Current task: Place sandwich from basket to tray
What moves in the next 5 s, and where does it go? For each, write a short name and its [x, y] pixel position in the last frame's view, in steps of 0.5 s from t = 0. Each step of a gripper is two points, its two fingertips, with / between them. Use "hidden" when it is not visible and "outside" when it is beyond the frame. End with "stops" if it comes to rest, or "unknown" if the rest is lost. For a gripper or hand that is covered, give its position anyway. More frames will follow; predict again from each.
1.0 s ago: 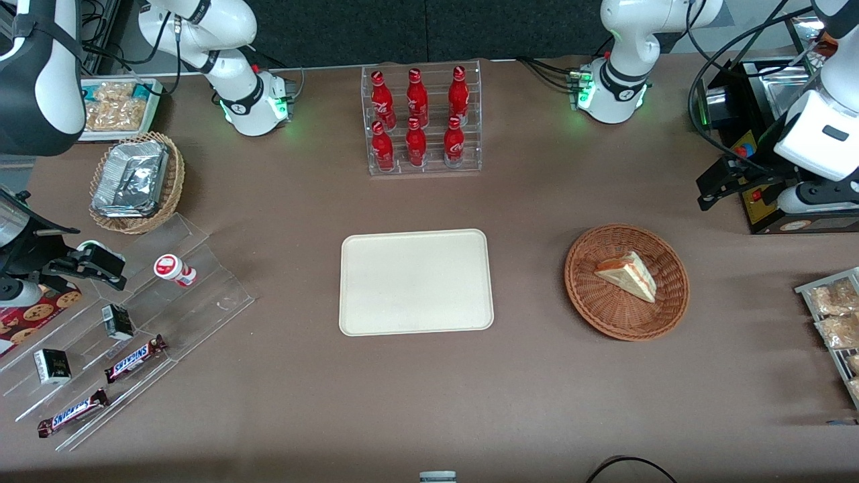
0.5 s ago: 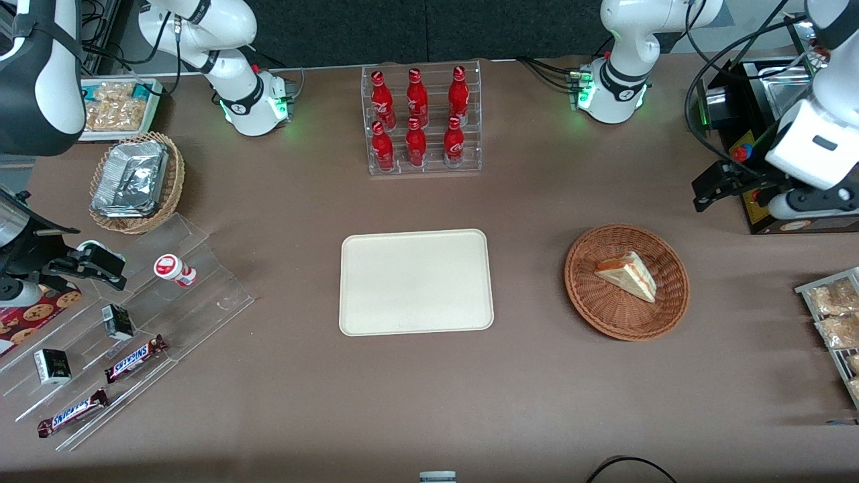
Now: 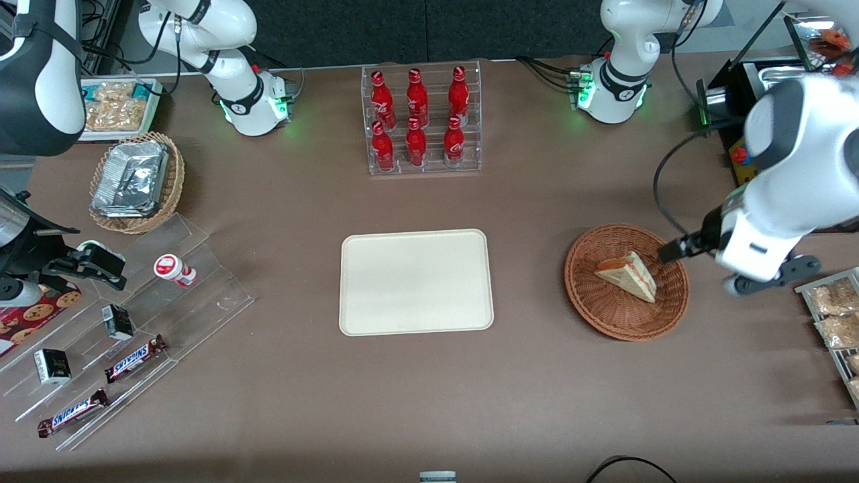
triangular sandwich: [628, 275] [628, 275] [628, 275] [628, 275] [629, 283] [596, 282] [519, 275] [447, 272] [420, 280] [413, 276] [413, 276]
gripper: [663, 259]/[708, 244] [640, 294]/[660, 260] [628, 286]/[643, 255] [622, 288]/[635, 261] [627, 285]/[631, 277] [600, 283]/[604, 276] [517, 265]/[523, 262] [440, 255]/[447, 255] [415, 270]/[422, 270] [413, 271]/[420, 272] [401, 275]/[431, 275]

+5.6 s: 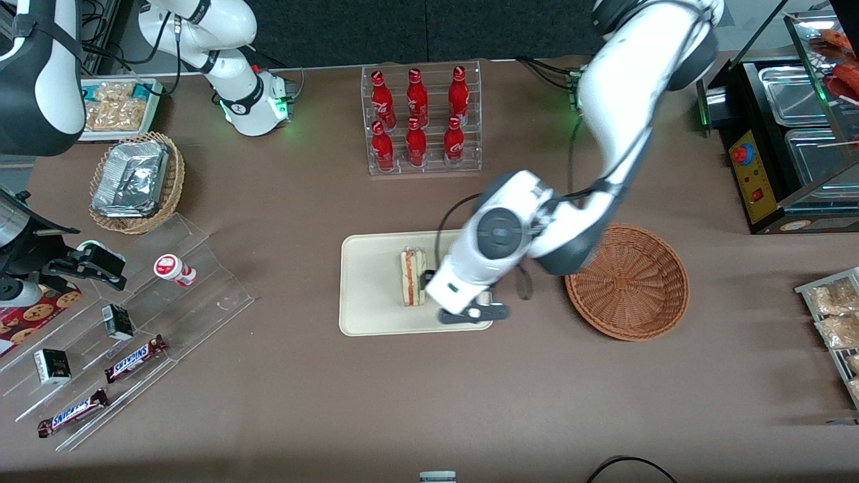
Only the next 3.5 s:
gripper: [433, 289]/[473, 286] [525, 272]/[568, 271] [611, 235]/[656, 237] [672, 192]/[723, 191] [702, 174]/[759, 173] [696, 176]/[753, 176] [703, 174]/[762, 175] [710, 172]/[771, 173]

